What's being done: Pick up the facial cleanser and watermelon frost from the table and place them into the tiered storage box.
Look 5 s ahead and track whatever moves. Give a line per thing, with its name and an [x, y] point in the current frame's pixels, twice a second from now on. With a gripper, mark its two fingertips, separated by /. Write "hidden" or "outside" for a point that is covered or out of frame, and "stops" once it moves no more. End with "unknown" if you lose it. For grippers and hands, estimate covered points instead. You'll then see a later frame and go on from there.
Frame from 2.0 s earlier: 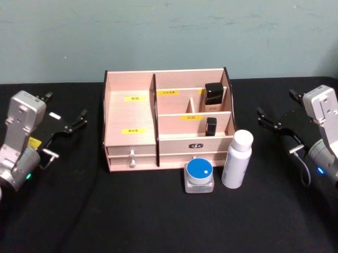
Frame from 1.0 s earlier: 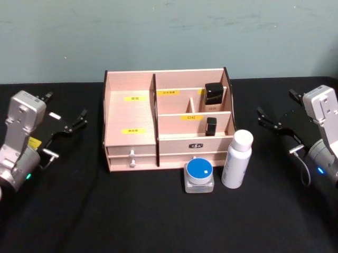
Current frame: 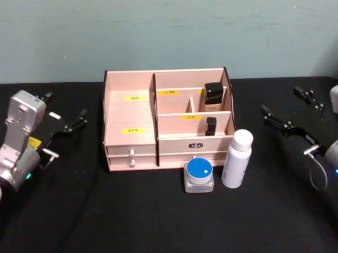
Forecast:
robot's right gripper: [265, 108]/[296, 90] [256, 120]/[287, 97] [248, 144]/[277, 120] [246, 157]/[274, 134] [241, 168]/[268, 147] [235, 171]/[261, 150] [230, 164]/[256, 145] [226, 160]/[252, 141] [222, 159]/[247, 140] [221, 158]/[246, 139] [223, 156]/[243, 140]

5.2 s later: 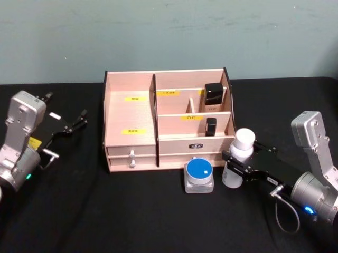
white bottle: [238, 159] [237, 155] [236, 151] [218, 135] [198, 111] [189, 92] [185, 80] [181, 78] [179, 79] [178, 86] [178, 94]
robot's right gripper: [226, 154]/[241, 142] [226, 153]/[241, 142] [225, 147]/[240, 136] [203, 132]/[217, 118] [182, 106]/[197, 92] [174, 83]/[190, 70] [171, 75]/[186, 63] [167, 72]/[182, 60] [165, 75]/[180, 63] [165, 82]/[179, 70] [165, 91]/[179, 80]

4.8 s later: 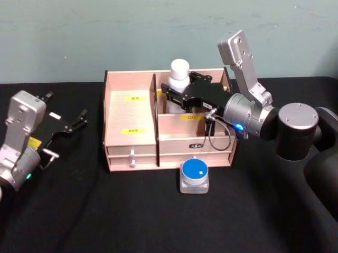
white bottle: [177, 91] [178, 99] [178, 99] [175, 99] stops
robot's right gripper: [165, 87]/[179, 75] [165, 94]/[179, 83] [166, 95]/[179, 83] [162, 98]/[184, 80] [166, 88]/[189, 69] [176, 93]/[200, 71] [187, 126]/[213, 101] [199, 163]/[228, 140] [198, 186]/[226, 163] [195, 191]/[223, 170] [192, 189]/[219, 168]

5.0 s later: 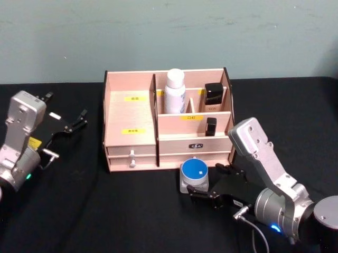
clear jar with blue lid: [194, 177] [194, 177] [194, 177] [194, 177] [194, 177] [193, 177] [192, 177] [191, 176] [176, 163] [157, 147] [143, 132]
robot's right gripper: [192, 189]/[219, 168] [186, 185]/[213, 165] [184, 183]/[210, 163] [183, 184]/[210, 163] [183, 183]/[209, 163] [184, 182]/[208, 164] [186, 180]/[205, 165] [186, 179]/[205, 164] [178, 171]/[196, 154] [155, 154]/[172, 133] [135, 135]/[153, 115]

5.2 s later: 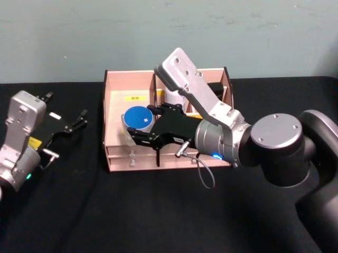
clear jar with blue lid: [139, 125] [136, 118] [136, 116] [137, 115] [138, 116] stops
robot's right gripper: [133, 130]/[151, 110] [131, 121]/[148, 103] [131, 118]/[148, 101] [131, 118]/[148, 101] [130, 119]/[150, 100] [128, 120]/[153, 96] [132, 100]/[159, 74] [188, 71]/[223, 50] [240, 80]/[278, 67] [243, 103]/[278, 91] [242, 108]/[276, 96]

